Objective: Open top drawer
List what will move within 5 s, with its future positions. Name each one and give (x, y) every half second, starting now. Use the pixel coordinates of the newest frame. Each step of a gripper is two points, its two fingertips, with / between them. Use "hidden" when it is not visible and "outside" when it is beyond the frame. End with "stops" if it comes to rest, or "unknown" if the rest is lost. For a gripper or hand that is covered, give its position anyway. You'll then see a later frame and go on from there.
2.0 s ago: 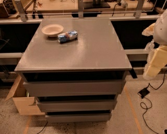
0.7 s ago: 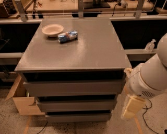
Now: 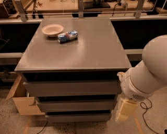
gray top drawer: (74, 86) (74, 86) (74, 86) (74, 86) (74, 86) (74, 86) (74, 86) (74, 86) (74, 87) (74, 90) (74, 96)
robot gripper with yellow fingers: (118, 74)/(118, 121) (104, 79)/(106, 123) (96, 79)/(96, 119) (91, 77)/(90, 114) (89, 74)/(86, 106) (96, 73)/(93, 105) (102, 73)/(98, 105) (103, 76)/(99, 105) (104, 79)/(100, 103) (104, 85)/(101, 102) (105, 97)/(104, 105)

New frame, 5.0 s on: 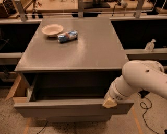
gray top drawer: (74, 96) (74, 96) (74, 96) (74, 96) (74, 96) (74, 96) (74, 96) (74, 97) (74, 97) (74, 101) (74, 102)
robot gripper with yellow fingers: (105, 97)/(104, 105) (107, 100)/(105, 106) (107, 100)/(105, 106) (107, 100)/(104, 107) (107, 99)/(103, 111) (110, 94)/(103, 117) (112, 88)/(103, 124) (112, 94)/(105, 118) (111, 100)/(108, 113) (112, 109)/(111, 121) (112, 109)/(111, 121)

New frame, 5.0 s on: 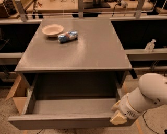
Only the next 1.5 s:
robot gripper with yellow fingers: (112, 109)/(111, 121) (113, 109)/(111, 122) (113, 110)/(110, 124) (113, 110)/(110, 125)

